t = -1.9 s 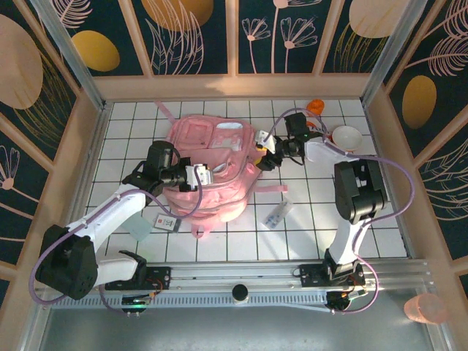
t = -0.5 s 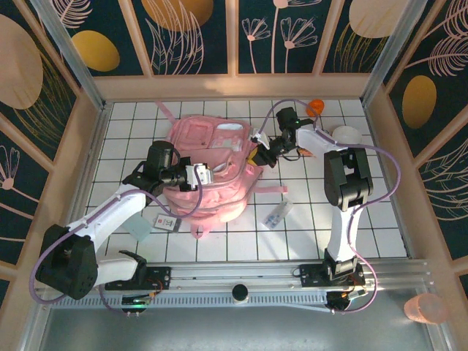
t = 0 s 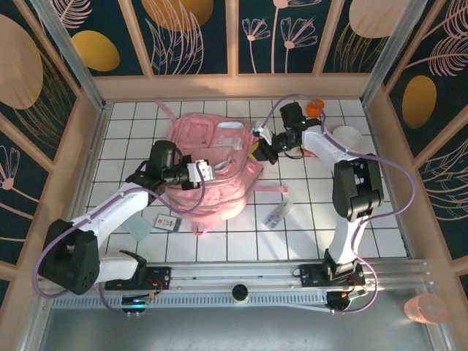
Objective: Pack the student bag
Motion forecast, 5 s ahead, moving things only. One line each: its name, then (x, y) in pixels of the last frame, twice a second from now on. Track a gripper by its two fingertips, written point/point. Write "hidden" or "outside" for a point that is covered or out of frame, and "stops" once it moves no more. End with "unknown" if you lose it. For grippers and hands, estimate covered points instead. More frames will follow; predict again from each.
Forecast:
robot's left gripper: (210, 169)/(210, 169) (211, 168)/(211, 168) (211, 168)/(211, 168) (211, 169)/(211, 169) (211, 169)/(211, 169) (210, 168)/(210, 168) (210, 168)/(210, 168) (210, 168)/(210, 168) (211, 168)/(211, 168) (210, 168)/(210, 168) (214, 161)/(214, 161)

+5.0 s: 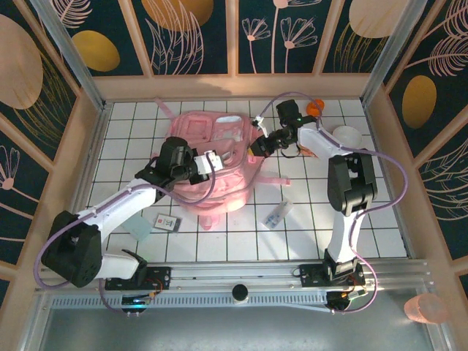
pink backpack: (214, 162) (210, 154) (217, 154) (220, 155) (221, 154) (220, 153) (217, 153) (214, 150) (213, 148) (215, 147) (216, 145)
robot's left gripper: (214, 161)/(214, 161) (212, 149)/(212, 149) (219, 150)/(219, 150) (227, 161)/(227, 161) (231, 151)/(231, 151) (231, 144)/(231, 144) (226, 148)/(226, 148) (230, 130)/(230, 130) (230, 120)/(230, 120) (230, 115)/(230, 115) (230, 114)/(230, 114)
robot's right gripper: (249, 152)/(249, 152) (244, 154)/(244, 154) (241, 162)/(241, 162) (244, 178)/(244, 178) (237, 169)/(237, 169) (234, 164)/(234, 164) (241, 165)/(241, 165) (237, 159)/(237, 159) (223, 171)/(223, 171) (213, 173)/(213, 173) (208, 172)/(211, 173)

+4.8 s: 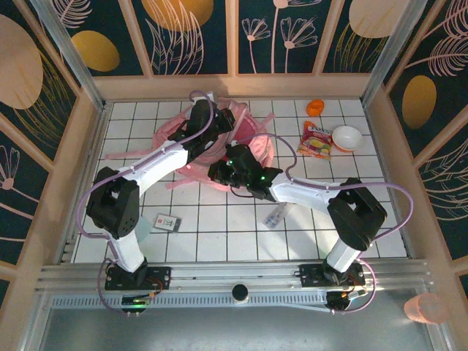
pink backpack: (215, 146) (218, 145) (220, 145) (221, 146) (220, 146) (219, 146) (219, 146) (219, 146) (221, 146) (226, 147) (227, 148)
robot's left gripper: (230, 114)/(230, 114) (231, 111)/(231, 111) (233, 113)/(233, 113) (235, 114)/(235, 114) (230, 112)/(236, 112) (202, 144)/(211, 148) (212, 172)/(221, 178) (220, 166)/(227, 171) (223, 168)/(223, 168) (191, 159)/(191, 159) (180, 150)/(192, 148)
robot's right gripper: (209, 172)/(209, 172) (209, 172)/(220, 175) (238, 151)/(250, 156) (226, 151)/(238, 156) (229, 147)/(231, 148) (229, 143)/(231, 144) (228, 142)/(229, 143) (226, 140)/(227, 141) (226, 140)/(228, 141) (230, 135)/(232, 136) (229, 132)/(231, 134)

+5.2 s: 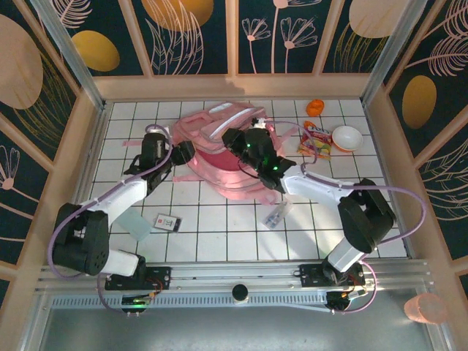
light blue notebook: (134, 222) (134, 222) (134, 222) (134, 222) (134, 222) (134, 222) (138, 216) (145, 204) (152, 192) (157, 183) (161, 178)
small white and black box: (167, 223) (167, 223) (167, 223) (167, 223) (167, 223) (167, 223) (174, 219) stops
robot's left gripper: (176, 149)/(190, 146) (165, 156)/(177, 146) (158, 166)/(170, 152) (144, 178)/(160, 158) (110, 203)/(126, 181) (105, 216)/(121, 195) (112, 211)/(122, 198) (115, 203)/(124, 189) (130, 188)/(135, 173) (141, 179)/(142, 164) (146, 176)/(146, 160)
robot's right gripper: (226, 133)/(227, 134) (216, 134)/(219, 137) (209, 155)/(222, 164) (217, 173)/(234, 180) (223, 178)/(241, 183) (226, 179)/(244, 183) (226, 179)/(244, 183) (229, 166)/(245, 170) (206, 166)/(220, 169) (176, 181)/(189, 183) (169, 180)/(180, 181)

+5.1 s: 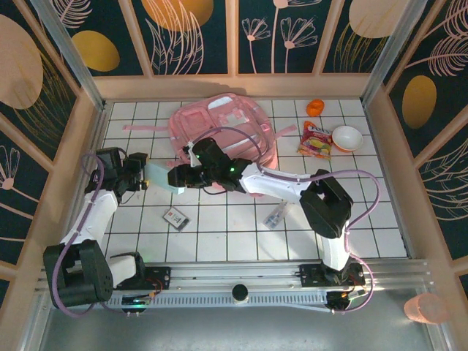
pink backpack: (224, 142) (224, 142) (224, 142) (224, 142) (224, 142) (224, 141) (226, 143) (230, 146) (233, 148) (236, 151) (236, 152)
light blue notebook: (161, 178) (165, 178) (211, 169) (284, 145) (295, 156) (296, 161) (275, 165) (256, 162) (249, 156) (241, 151) (238, 148)
robot's left gripper: (147, 176)/(147, 160) (150, 177)/(149, 161) (146, 177)/(151, 158) (173, 156)/(192, 150) (219, 146)/(234, 162) (231, 150)/(234, 156) (228, 124)/(228, 124) (229, 124)/(229, 124) (232, 123)/(232, 123) (232, 122)/(232, 122) (235, 132)/(235, 132)
robot's right gripper: (169, 181)/(179, 181) (173, 181)/(179, 180) (219, 176)/(224, 177) (289, 153)/(292, 156) (301, 164)/(304, 168) (301, 167)/(304, 171) (289, 174)/(292, 178) (251, 165)/(253, 168) (231, 140)/(233, 144) (243, 146)/(248, 156) (274, 140)/(282, 149)

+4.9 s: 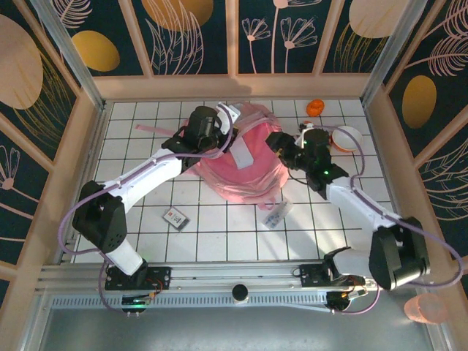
robot's left gripper: (233, 126)/(233, 126) (239, 175)/(240, 176) (212, 138)/(226, 153) (177, 142)/(191, 150) (184, 150)/(195, 155) (189, 156)/(195, 159) (192, 159)/(193, 160) (188, 163)/(188, 163) (187, 163)/(187, 164) (189, 166)/(189, 166) (204, 175)/(204, 175)
robot's right gripper: (266, 139)/(273, 148) (286, 147)/(295, 155) (264, 154)/(278, 153) (241, 172)/(251, 160) (240, 174)/(250, 162) (240, 175)/(250, 164) (240, 176)/(250, 165) (233, 188)/(242, 176) (229, 191)/(238, 179) (228, 186)/(237, 178) (231, 169)/(242, 165)

